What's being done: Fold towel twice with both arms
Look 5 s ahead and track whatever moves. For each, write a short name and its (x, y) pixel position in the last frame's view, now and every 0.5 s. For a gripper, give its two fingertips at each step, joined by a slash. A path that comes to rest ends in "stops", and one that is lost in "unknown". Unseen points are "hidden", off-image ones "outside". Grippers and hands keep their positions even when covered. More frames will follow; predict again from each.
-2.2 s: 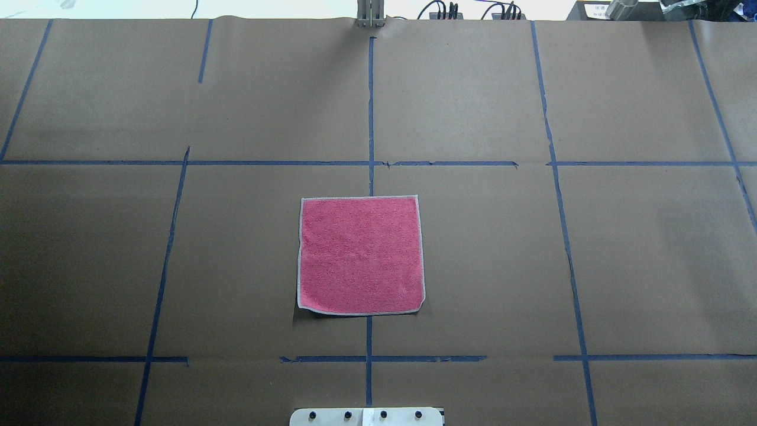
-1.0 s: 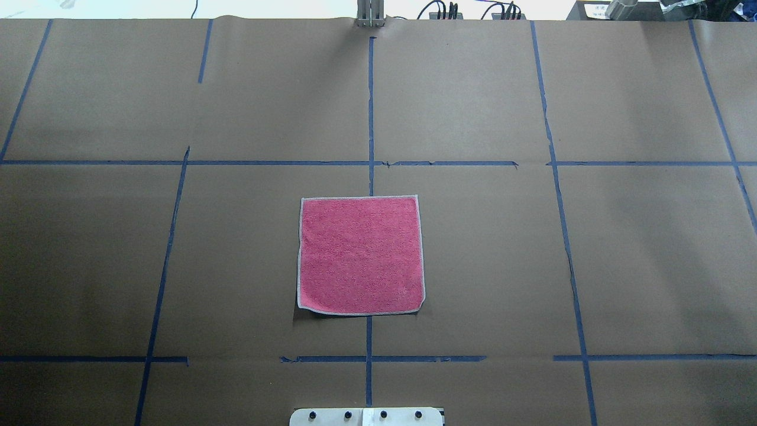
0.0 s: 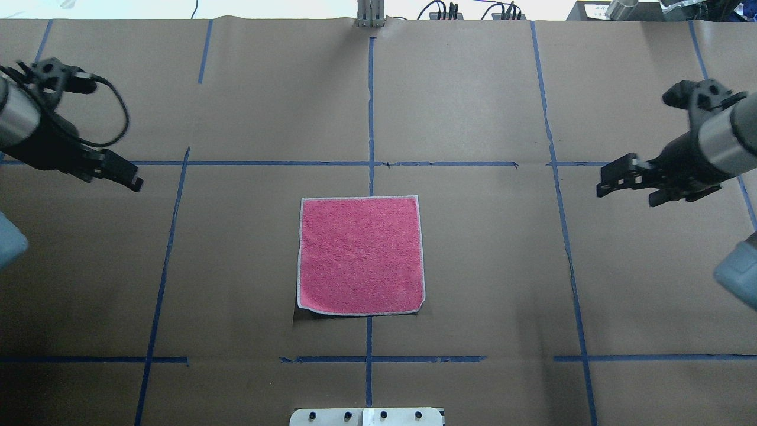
robot's left gripper: (131, 197)/(178, 201) (213, 260)/(263, 254) (255, 309)/(300, 295) (288, 320)/(321, 304) (292, 312)/(318, 298) (297, 310)/(316, 300) (307, 304)/(307, 304) stops
robot's right gripper: (562, 203)/(611, 214) (467, 247)/(512, 268) (427, 271)/(463, 294) (421, 276)/(457, 300) (421, 276)/(458, 301) (421, 276)/(458, 300) (422, 279)/(457, 304) (412, 282)/(437, 303) (410, 291)/(429, 308) (413, 296)/(430, 310) (420, 306)/(420, 306)

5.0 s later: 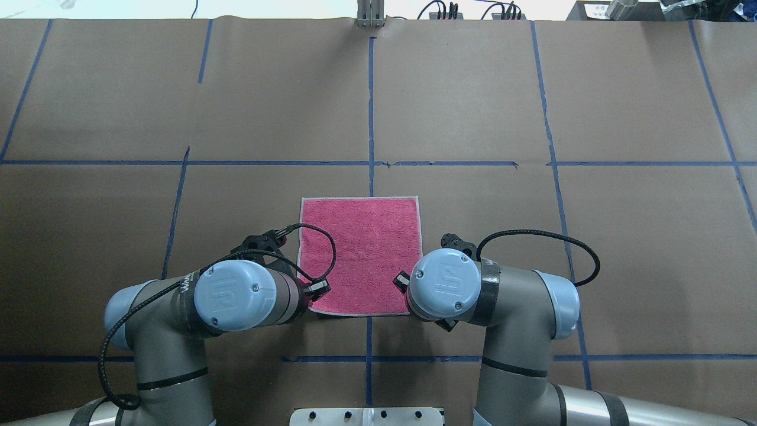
pink and grey towel: (361, 256) (366, 256) (375, 254) (377, 244) (377, 239) stops
robot's left gripper: (307, 303)/(307, 302) (308, 290)/(309, 290) (313, 276)/(313, 276) (316, 252)/(316, 252) (321, 237)/(321, 237) (318, 218)/(325, 215) (293, 188)/(329, 175) (286, 219)/(329, 209) (296, 251)/(332, 241) (307, 262)/(332, 254) (312, 262)/(327, 257)
robot's right gripper: (420, 306)/(420, 306) (424, 301)/(424, 301) (435, 295)/(435, 295) (443, 270)/(444, 271) (437, 244)/(438, 245) (435, 223)/(437, 225) (427, 189)/(457, 209) (451, 177)/(494, 194) (475, 180)/(521, 195) stops

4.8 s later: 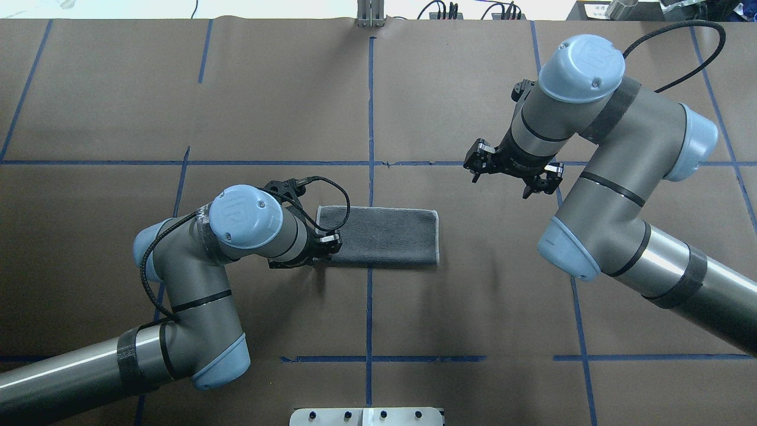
pink and grey towel: (375, 237) (377, 237) (390, 235) (415, 229) (421, 226) stops
robot's left gripper: (310, 263)/(329, 256) (322, 260)/(323, 259) (355, 252)/(356, 252) (422, 235)/(423, 235) (456, 228)/(458, 227) (436, 222)/(463, 213) (318, 183)/(364, 181) (157, 136)/(201, 148) outside/(9, 140) outside outside
robot's right gripper: (476, 181)/(522, 195) (479, 182)/(525, 196) (501, 188)/(548, 200) (541, 186)/(589, 194) (558, 183)/(606, 190) (561, 179)/(609, 185) (616, 170)/(664, 170) (753, 186)/outside outside outside outside

